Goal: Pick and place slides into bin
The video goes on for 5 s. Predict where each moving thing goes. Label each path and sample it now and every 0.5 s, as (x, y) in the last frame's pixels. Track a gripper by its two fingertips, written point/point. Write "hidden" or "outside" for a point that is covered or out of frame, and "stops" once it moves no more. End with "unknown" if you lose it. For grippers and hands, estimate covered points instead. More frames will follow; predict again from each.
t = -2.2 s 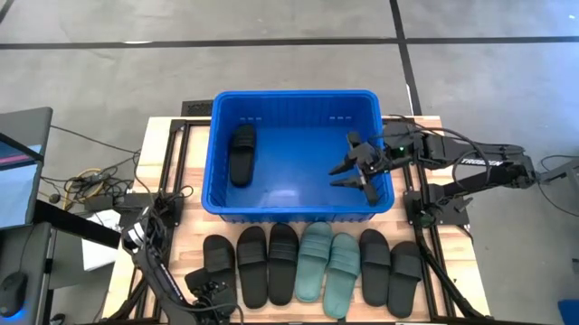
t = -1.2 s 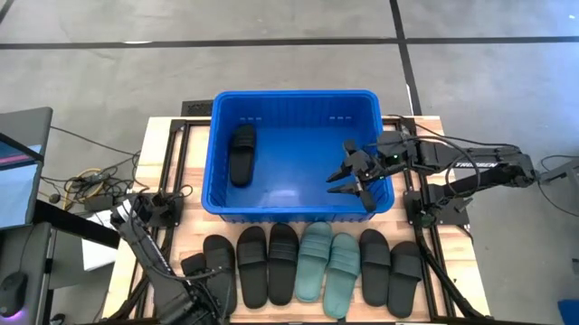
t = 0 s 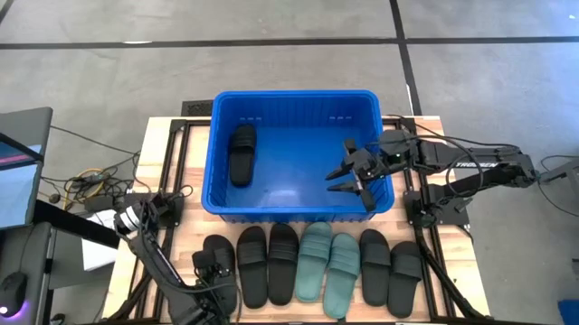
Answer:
black slide sandal: (220, 274) (220, 274) (220, 274) (220, 275) (220, 282) (224, 300) (231, 304) (238, 308) (253, 284) (262, 236) (270, 184)
robot's left gripper: (217, 265)/(219, 276) (219, 264)/(222, 275) (217, 261)/(220, 272) (216, 257)/(219, 264) (215, 259)/(215, 259) (216, 274)/(216, 275) (216, 289)/(216, 289) (237, 283)/(237, 283) (265, 249)/(265, 249) (276, 190)/(276, 190) (274, 138)/(274, 138)

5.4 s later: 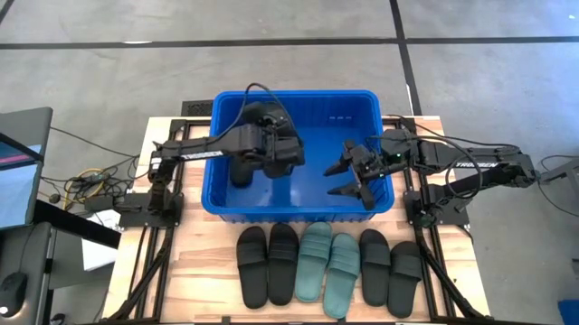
black slide sandal: (276, 142) (276, 150) (272, 151) (271, 146) (270, 144) (269, 143) (267, 143) (267, 145) (267, 148) stops
robot's left gripper: (268, 122)/(268, 122) (277, 133)/(277, 133) (273, 138)/(273, 138) (273, 135)/(273, 135) (270, 134)/(270, 134) (269, 135)/(269, 135) (268, 133)/(268, 133) (265, 140)/(265, 140) stops
robot's right gripper: (329, 192)/(324, 176) (326, 187)/(323, 170) (325, 178)/(323, 163) (324, 169)/(323, 154) stops

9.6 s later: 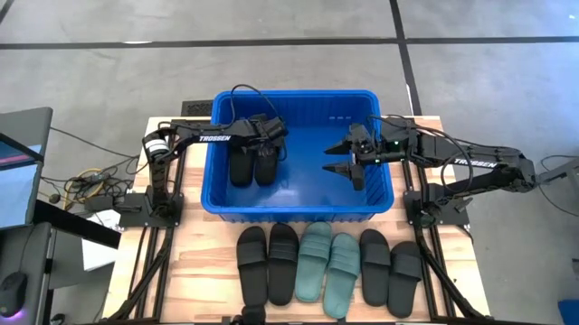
robot's left gripper: (267, 136)/(268, 145) (267, 138)/(268, 147) (271, 135)/(272, 144) (279, 129)/(279, 139) (277, 107)/(278, 118) (283, 124)/(282, 135) (277, 139)/(279, 153) (245, 123)/(250, 137) (245, 149)/(247, 163) (245, 147)/(246, 161) (239, 143)/(241, 158)
robot's right gripper: (324, 167)/(324, 152) (324, 167)/(324, 153) (324, 167)/(324, 153) (324, 168)/(324, 153) (324, 168)/(324, 154) (325, 170)/(324, 155) (325, 172)/(324, 157) (324, 159)/(321, 145) (325, 158)/(322, 143) (353, 176)/(347, 157) (378, 177)/(373, 158)

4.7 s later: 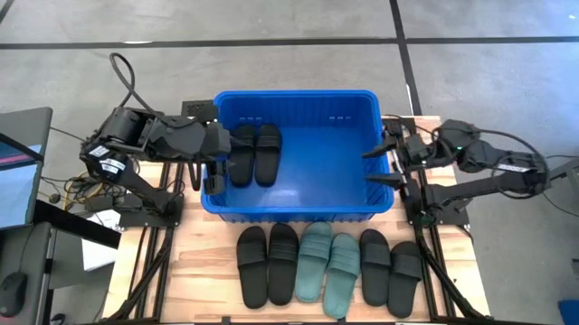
robot's left gripper: (242, 146)/(244, 160) (237, 142)/(239, 157) (255, 158)/(253, 176) (262, 147)/(258, 165) (266, 90)/(267, 111) (252, 91)/(252, 110) (229, 109)/(230, 125) (247, 154)/(245, 168) (243, 184)/(237, 196) (242, 189)/(236, 201) (251, 226)/(245, 237)
robot's right gripper: (367, 178)/(361, 158) (382, 182)/(376, 163) (388, 181)/(382, 162) (388, 182)/(382, 162) (388, 181)/(382, 162) (388, 181)/(382, 162) (387, 178)/(382, 159) (382, 179)/(377, 161) (385, 194)/(376, 177) (377, 212)/(367, 199) (390, 249)/(380, 236)

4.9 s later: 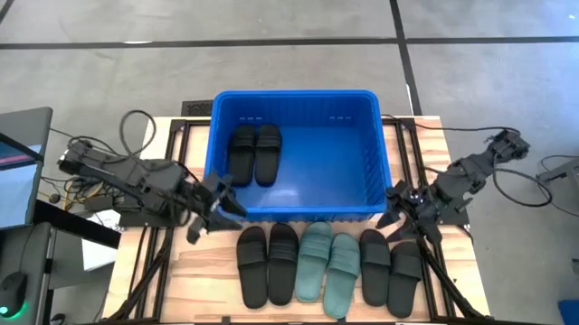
teal slide sandal: (342, 274) (342, 274) (342, 274) (342, 274) (342, 274) (342, 274) (342, 274) (341, 275) (343, 280) (342, 294) (339, 289)
robot's left gripper: (249, 217)/(243, 228) (242, 230)/(239, 242) (234, 223)/(233, 235) (231, 226)/(230, 238) (232, 225)/(231, 237) (231, 224)/(230, 236) (224, 231)/(222, 243) stops
robot's right gripper: (388, 242)/(377, 230) (392, 273)/(389, 259) (379, 271)/(383, 255) (373, 267)/(379, 252) (373, 267)/(379, 252) (354, 282)/(357, 264) (341, 278)/(344, 261) (339, 272)/(345, 257) (345, 266)/(346, 265) (346, 274)/(346, 274) (343, 270)/(343, 269)

